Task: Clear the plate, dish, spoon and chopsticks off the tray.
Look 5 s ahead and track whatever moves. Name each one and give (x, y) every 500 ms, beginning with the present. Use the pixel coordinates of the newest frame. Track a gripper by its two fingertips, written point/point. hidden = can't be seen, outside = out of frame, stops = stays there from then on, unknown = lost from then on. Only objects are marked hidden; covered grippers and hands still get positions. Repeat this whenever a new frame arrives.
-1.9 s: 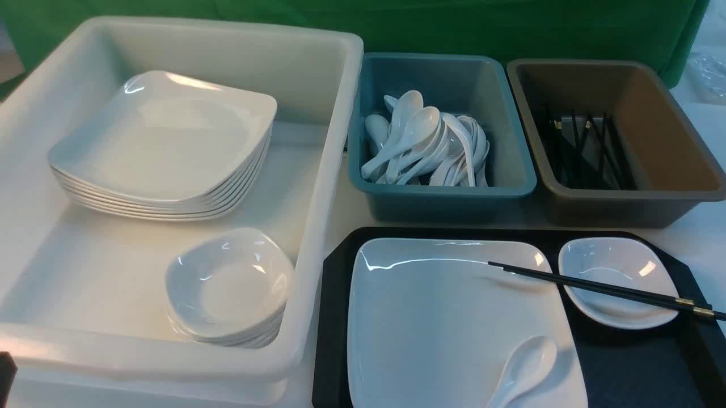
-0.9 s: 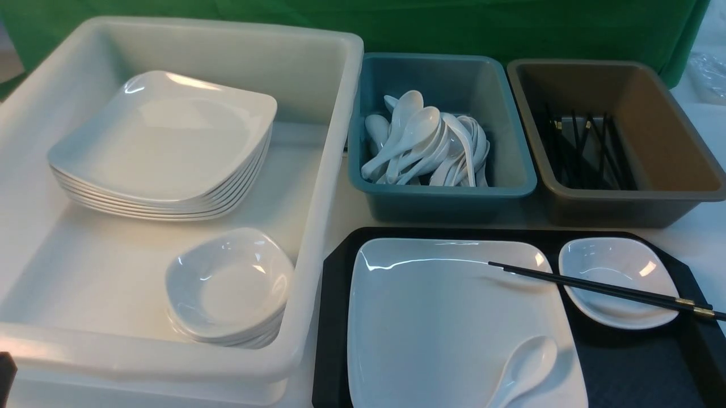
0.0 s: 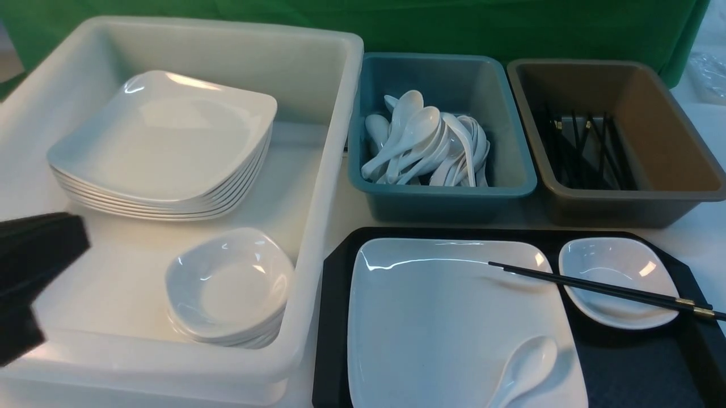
pair of black chopsticks: (613, 290) (613, 290) (613, 290) (613, 290) (613, 288) (613, 284) (610, 247) (607, 201) (605, 152) (606, 93) (594, 133)
robot's left gripper: (62, 235)/(64, 235) (228, 250)/(230, 251) (231, 242)/(233, 244) (203, 257)/(205, 259) (199, 244)/(201, 246) (199, 243)/(201, 245) (200, 246)/(202, 248) (200, 246)/(202, 248) (202, 226)/(204, 228) (206, 206)/(207, 208) (204, 201)/(206, 203)
robot's right gripper: outside outside (722, 290)/outside (648, 304)/(674, 282) (631, 314)/(656, 286) (623, 300)/(646, 271) (630, 300)/(639, 287) (645, 281)/(648, 270) (603, 179)/(612, 176) (588, 98)/(596, 102) (581, 116)/(613, 124)

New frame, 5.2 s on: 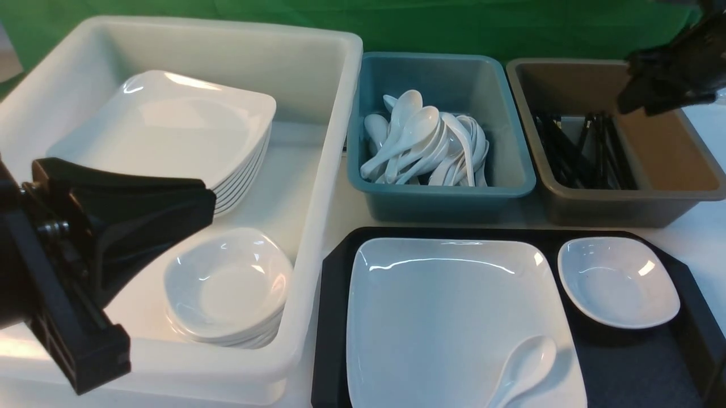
small white dish: (619, 282) (619, 282) (619, 282) (619, 282) (634, 283) (361, 151) (216, 232) (230, 271) (226, 279) stops
robot's left gripper: (204, 201)/(206, 204) (202, 203)/(204, 206) (204, 203)/(206, 205) (204, 203)/(206, 205) (204, 204)/(206, 207) (44, 185)/(47, 187) outside outside (21, 293)/(24, 295) (311, 344)/(312, 346) (499, 403)/outside
robot's right gripper: (619, 105)/(645, 107) (639, 306)/(670, 277) (596, 337)/(624, 306) (579, 326)/(595, 304) (602, 297)/(606, 292) (404, 178)/(408, 171) (185, 265)/(187, 258) (206, 301)/(223, 258) (321, 197)/(331, 178) outside outside

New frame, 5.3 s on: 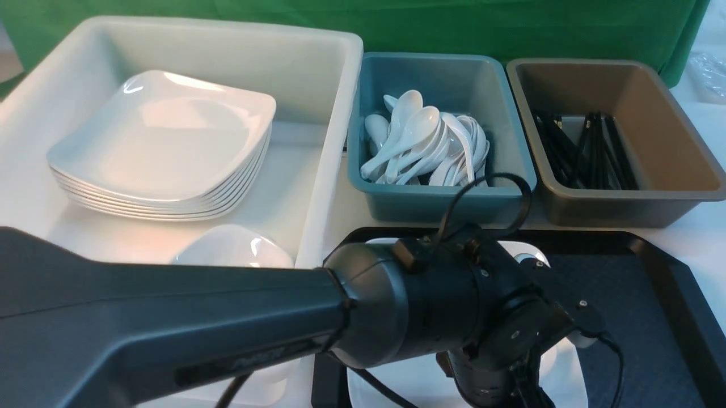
white soup spoon: (522, 374) hidden hidden (512, 341) (464, 256) (416, 171) (397, 137) stops
white square plate: (464, 326) (465, 325) (465, 324) (465, 323) (466, 322) (466, 321) (466, 321) (466, 321) (466, 321) (468, 320) (480, 328)
robot's left gripper: (486, 392)/outside (496, 396)/outside (482, 377)/outside (493, 393)/(501, 405) (506, 96)/(516, 104) (415, 52)/(456, 74) (401, 192)/(402, 193) (392, 391)/outside (392, 384)/outside (396, 385)/outside (412, 404)/outside

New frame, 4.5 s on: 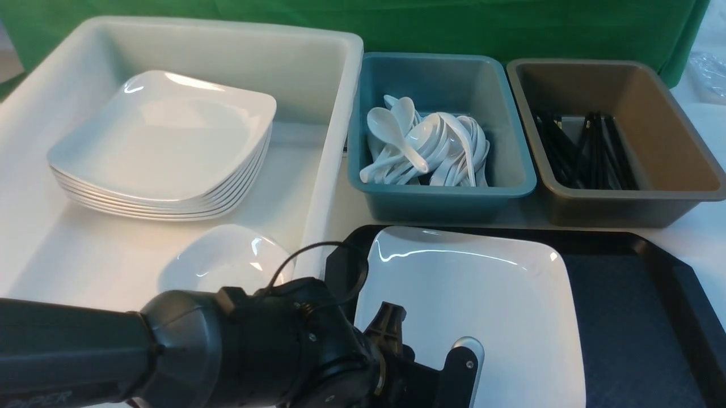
white square plate: (468, 320) (480, 328) (505, 351) (486, 246) (390, 150) (194, 91) (170, 124) (171, 133) (168, 131) stops
robot's left gripper: (396, 385)/outside (412, 404)/outside (452, 398)/(451, 401) (460, 342)/(460, 346) (340, 218)/(340, 222) (171, 130)/(173, 133) (175, 170)/(176, 172) (183, 190)/(184, 192) (201, 166)/(205, 172) (200, 133)/(237, 165) (235, 29)/(241, 33)
robot's right gripper: outside outside outside outside outside (721, 265)/(723, 262) (705, 279)/(707, 277) (707, 302)/(709, 299) (708, 320)/(710, 317) (708, 333)/(710, 330) (709, 337)/(711, 332)

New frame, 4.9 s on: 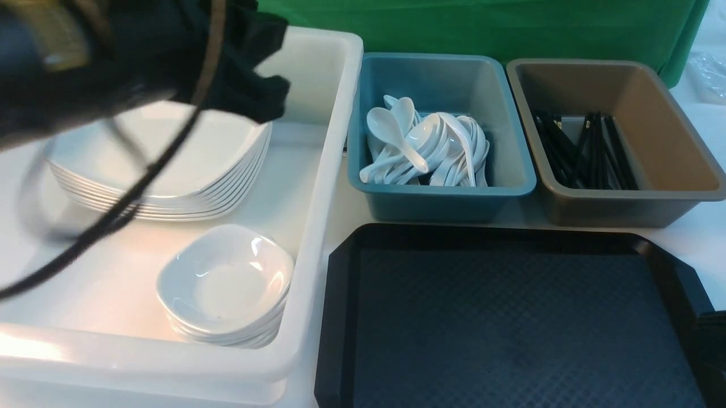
robot's left gripper: (247, 15)/(268, 26) (83, 206)/(84, 208) (125, 300)/(127, 301) (148, 332)/(149, 333) (148, 333)/(149, 334) (148, 333)/(150, 334) (148, 331)/(149, 333) outside outside outside outside
robot's right gripper: (709, 337)/(711, 333) (707, 333)/(711, 329) (707, 332)/(711, 326) outside outside outside outside outside outside stops

